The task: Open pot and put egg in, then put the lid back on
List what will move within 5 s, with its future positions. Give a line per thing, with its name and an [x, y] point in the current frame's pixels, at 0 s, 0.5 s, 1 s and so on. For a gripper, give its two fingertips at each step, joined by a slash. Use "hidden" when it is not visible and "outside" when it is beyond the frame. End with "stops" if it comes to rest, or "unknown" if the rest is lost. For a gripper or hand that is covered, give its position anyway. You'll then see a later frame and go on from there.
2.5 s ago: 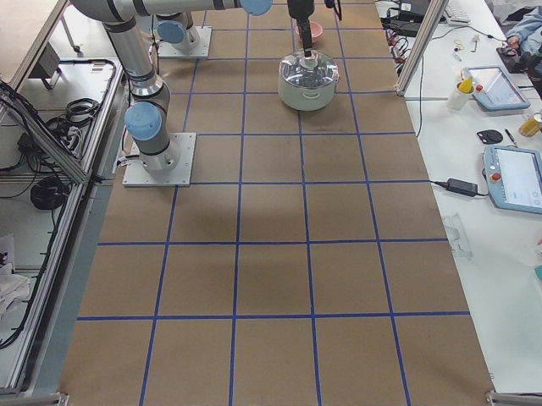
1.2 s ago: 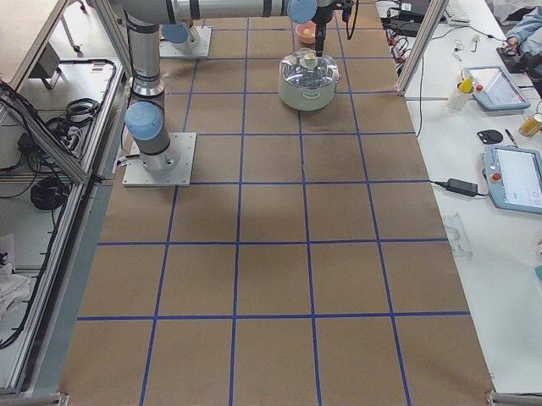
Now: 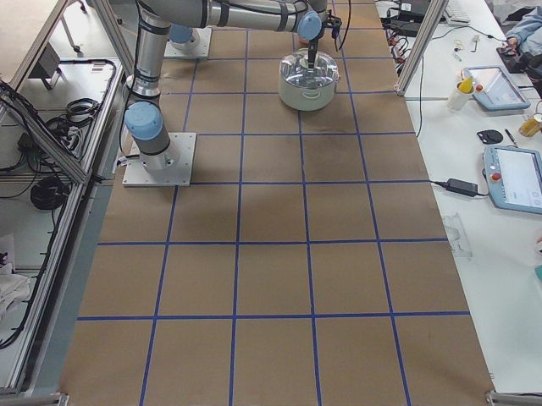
glass pot lid: [308, 69] [308, 69] [310, 71] [314, 73] [318, 76] [319, 82] [317, 92] [316, 97] [314, 98] [310, 99] [306, 100]
robot's left gripper: outside/[313, 5] [296, 7]/[312, 13] [297, 9]/[314, 15] [297, 15]/[314, 21] [300, 20]/[317, 24] [301, 24]/[317, 28] [302, 28]/[315, 31] [302, 30]/[314, 34] [302, 33]/[314, 36] stops
robot's right gripper: [313, 54]/[311, 67] [311, 58]/[310, 67] [309, 58]/[308, 66] [309, 48]/[309, 56] [318, 54]/[319, 63] [322, 75]/[324, 85] [319, 81]/[321, 91] [317, 84]/[320, 93] [316, 85]/[319, 94] [311, 86]/[314, 95] [308, 86]/[310, 96]

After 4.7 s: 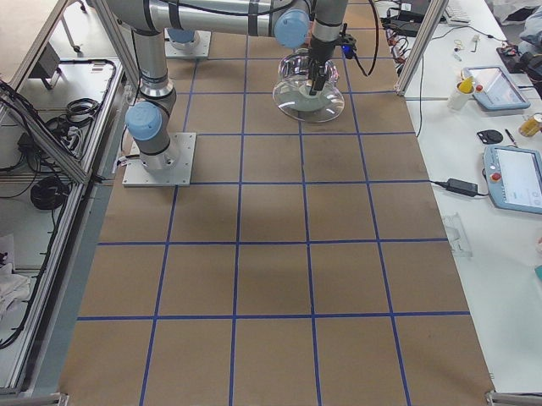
robot's left gripper: [302, 34]/[315, 38] [301, 35]/[314, 39] [303, 37]/[311, 39] [304, 34]/[312, 36] [306, 23]/[314, 25] [309, 24]/[319, 24] [309, 35]/[319, 34] [303, 51]/[314, 50] [298, 68]/[308, 68] [297, 68]/[308, 68] [293, 50]/[315, 51]

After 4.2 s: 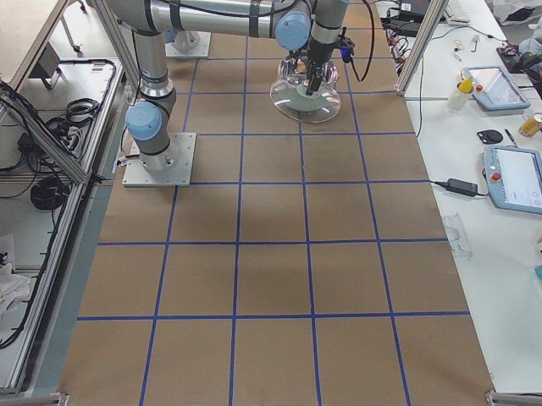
glass pot lid: [305, 100] [308, 96] [311, 92] [313, 84] [317, 68] [314, 65] [311, 64] [309, 66] stops
robot's left gripper: [297, 70]/[307, 70] [295, 65]/[310, 65] [297, 37]/[317, 37] [308, 3]/[320, 6] outside outside outside outside outside stops
robot's right gripper: [308, 86]/[309, 95] [308, 86]/[309, 95] [309, 84]/[310, 94] [318, 71]/[318, 80] [321, 54]/[320, 63] [317, 53]/[315, 61] [313, 53]/[311, 61] [312, 56]/[310, 64] [310, 58]/[308, 66] [310, 58]/[309, 66] [315, 50]/[313, 65]

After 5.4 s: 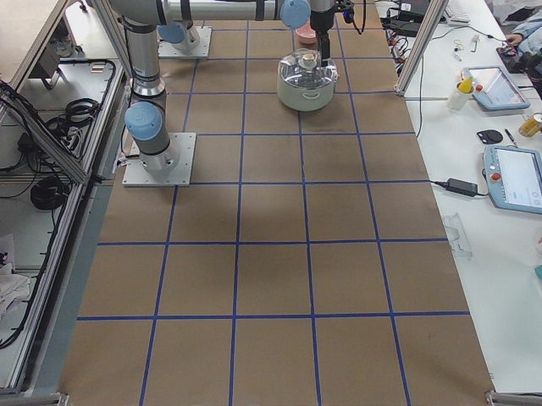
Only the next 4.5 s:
robot's right gripper: [321, 51]/[325, 66] [315, 54]/[321, 69] [307, 42]/[313, 56] stops

